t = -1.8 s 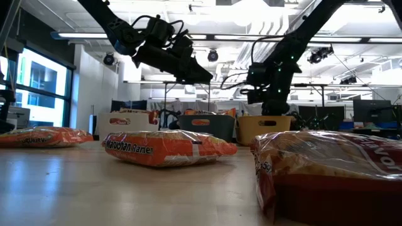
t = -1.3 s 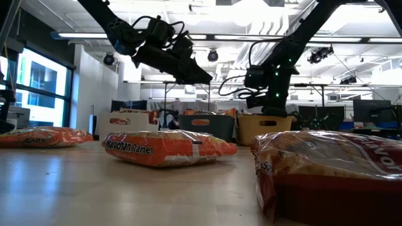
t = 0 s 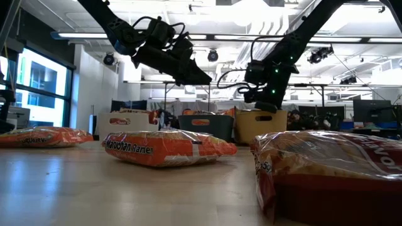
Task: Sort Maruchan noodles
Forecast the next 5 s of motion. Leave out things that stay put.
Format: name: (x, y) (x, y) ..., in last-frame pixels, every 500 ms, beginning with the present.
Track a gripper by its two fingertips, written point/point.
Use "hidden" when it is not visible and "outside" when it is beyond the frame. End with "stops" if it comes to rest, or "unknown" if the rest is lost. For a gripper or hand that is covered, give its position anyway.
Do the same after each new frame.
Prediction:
orange ramen packet: (168, 148) (168, 148) (168, 148) (168, 148) (168, 148) (168, 148) (168, 148) (170, 140) (169, 136) (166, 139) (190, 118)
robot's left gripper: (209, 83)/(211, 80) (209, 83)/(211, 80) (209, 83)/(211, 80) (211, 80)/(213, 78) (206, 92)/(206, 91) (182, 112)/(182, 111) (152, 124)/(154, 117) (171, 151)/(179, 133) (177, 146)/(177, 143) (181, 129)/(181, 129) (202, 79)/(202, 79)
robot's right gripper: (262, 136)/(262, 136) (264, 138)/(265, 138) (260, 133)/(263, 134) (256, 110)/(256, 110) (249, 77)/(249, 77) (253, 67)/(253, 67) (252, 64)/(252, 64) (252, 60)/(252, 60) (252, 62)/(252, 62) (251, 64)/(251, 65) (237, 71)/(234, 87)

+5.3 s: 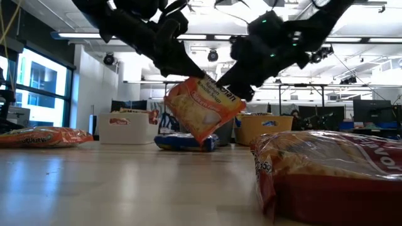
orange ramen packet: (203, 107) (206, 104) (208, 99) (212, 91) (211, 100) (208, 117) (207, 122) (206, 122) stops
robot's left gripper: (204, 76)/(204, 76) (206, 71)/(206, 71) (203, 73)/(204, 72) (174, 77)/(178, 75) (166, 86)/(170, 83) (165, 88)/(169, 86) stops
robot's right gripper: (218, 84)/(217, 97) (205, 93)/(205, 103) (206, 93)/(206, 97) (213, 74)/(213, 75) (211, 100)/(210, 102) (210, 122)/(209, 122) (208, 123)/(207, 123) (207, 123)/(207, 123) (205, 123)/(206, 122) stops

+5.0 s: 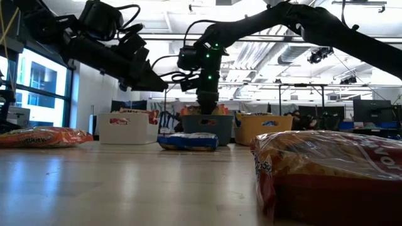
blue ramen packet: (188, 142) (188, 142) (188, 142) (188, 142) (188, 142) (188, 142) (188, 142) (188, 142) (188, 142) (197, 138) (208, 133)
robot's left gripper: (165, 89)/(168, 87) (165, 89)/(168, 87) (165, 89)/(168, 87) (165, 89)/(168, 87) (164, 91)/(168, 88) (164, 92)/(168, 90) (166, 100)/(169, 98) (174, 100)/(174, 98) (163, 127)/(163, 133) (172, 144)/(172, 149) (187, 120)/(187, 120)
robot's right gripper: (205, 123)/(205, 120) (206, 123)/(205, 120) (206, 123)/(205, 120) (206, 122)/(206, 118) (203, 112)/(203, 106) (208, 88)/(208, 86) (233, 92)/(233, 92) (263, 81)/(263, 81) stops

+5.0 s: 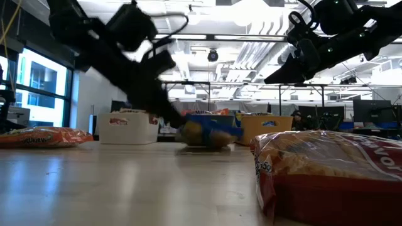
blue ramen packet: (209, 132) (199, 142) (199, 143) (210, 142) (230, 140) (229, 142) (228, 142) (229, 139) (230, 136) (229, 138) (227, 142)
robot's left gripper: (185, 124)/(185, 124) (201, 79)/(201, 79) (169, 118)/(169, 117) (179, 145)/(184, 148) (212, 128)/(212, 128) (204, 122)/(204, 122) (189, 137)/(190, 137) (188, 137)/(188, 138) (193, 118)/(192, 120) (202, 105)/(202, 108) (200, 119)/(198, 125)
robot's right gripper: (264, 81)/(264, 81) (263, 91)/(262, 92) (256, 106)/(257, 108) (253, 100)/(254, 103) (253, 99)/(253, 102) (248, 125)/(245, 120) (220, 152)/(216, 143) (216, 148)/(216, 148) (231, 131)/(231, 131) (240, 108)/(240, 108) (249, 123)/(243, 118)

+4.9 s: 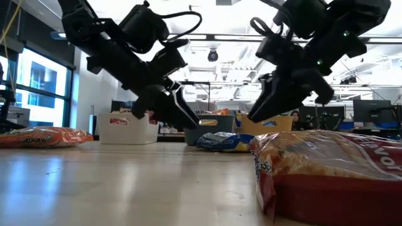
blue ramen packet: (227, 142) (227, 142) (231, 142) (234, 132) (234, 128) (236, 120) (231, 117) (233, 109) (234, 102) (238, 100) (239, 99)
robot's left gripper: (198, 121)/(196, 127) (200, 120)/(198, 125) (201, 119)/(199, 124) (206, 120)/(203, 129) (222, 122)/(220, 134) (223, 123)/(223, 131) (215, 123)/(214, 127) (224, 105)/(224, 106) (222, 106)/(222, 106) (226, 103)/(226, 102) (227, 102)/(227, 100)
robot's right gripper: (252, 120)/(249, 118) (238, 148)/(228, 136) (232, 146)/(231, 145) (225, 121)/(225, 121) (222, 113)/(222, 113) (223, 94)/(223, 94) (238, 79)/(236, 79) (235, 76)/(233, 80) stops

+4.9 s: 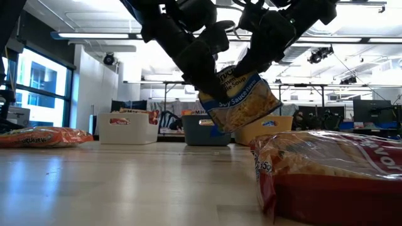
blue ramen packet: (239, 99) (241, 98) (241, 97) (250, 88) (259, 78) (257, 98) (255, 117) (258, 123) (259, 126) stops
robot's left gripper: (227, 102)/(227, 101) (229, 100)/(229, 98) (229, 100)/(229, 98) (220, 89)/(219, 86) (202, 75)/(203, 69) (202, 76)/(202, 70) (202, 75)/(203, 70) (202, 75)/(203, 70) (202, 75)/(203, 70) (202, 75)/(203, 70) (200, 78)/(202, 75)
robot's right gripper: (234, 77)/(233, 80) (232, 74)/(231, 77) (233, 74)/(233, 75) (245, 67)/(244, 67) (262, 62)/(262, 62) (258, 89)/(257, 89) (254, 103)/(254, 103) (259, 113)/(259, 112) (262, 116)/(263, 113) (257, 104)/(258, 100) (263, 87)/(264, 86)

